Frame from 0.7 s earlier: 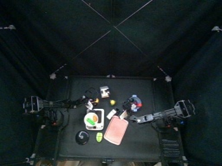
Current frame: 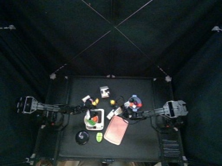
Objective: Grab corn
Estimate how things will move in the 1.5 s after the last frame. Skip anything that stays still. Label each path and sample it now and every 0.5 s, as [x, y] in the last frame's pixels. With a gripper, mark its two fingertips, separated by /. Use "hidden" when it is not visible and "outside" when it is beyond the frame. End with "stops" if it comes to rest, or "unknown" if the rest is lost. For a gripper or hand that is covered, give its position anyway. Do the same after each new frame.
right gripper: [113, 108]/[121, 103] [111, 105]/[118, 100] stops

